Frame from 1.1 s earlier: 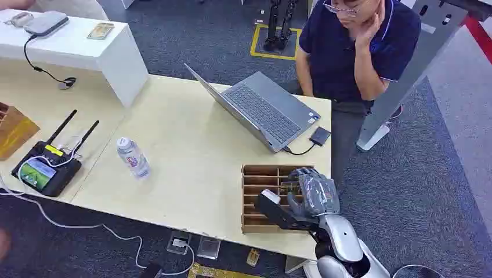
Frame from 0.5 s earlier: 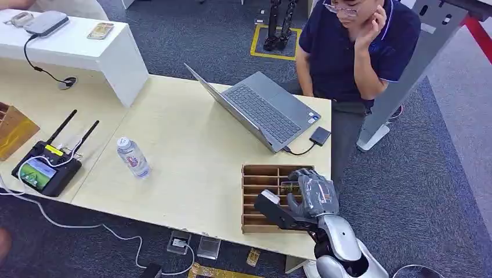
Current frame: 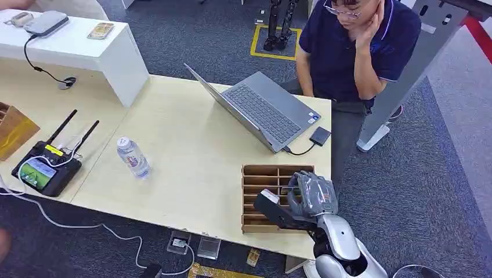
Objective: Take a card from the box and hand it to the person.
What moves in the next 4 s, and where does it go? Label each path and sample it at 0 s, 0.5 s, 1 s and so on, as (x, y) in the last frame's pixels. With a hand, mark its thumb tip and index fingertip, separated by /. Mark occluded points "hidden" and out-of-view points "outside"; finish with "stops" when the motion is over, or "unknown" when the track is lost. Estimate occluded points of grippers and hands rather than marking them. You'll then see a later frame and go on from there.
small yellow card: (291, 189) (290, 189) (290, 189) (291, 183) (294, 150) (298, 118) (301, 120) (304, 123) (299, 118)
grey five-fingered robot hand: (291, 190)/(291, 185) (289, 191)/(290, 185) (288, 192)/(289, 186) (287, 185)/(288, 179) (291, 152)/(292, 146) (294, 118)/(296, 114) (298, 121)/(299, 117) (300, 124)/(301, 119) (297, 128)/(303, 108)
human hand on the left: outside outside outside outside outside outside (323, 68)/(321, 74) (298, 118)/(294, 127) (297, 111)/(289, 116)
human hand on the right: (375, 15)/(381, 1) (375, 16)/(381, 2) (374, 18)/(380, 3) (372, 20)/(377, 4) (366, 25)/(363, 6) (361, 31)/(350, 7) (367, 31)/(359, 8) (378, 35)/(371, 5) (355, 36)/(349, 35)

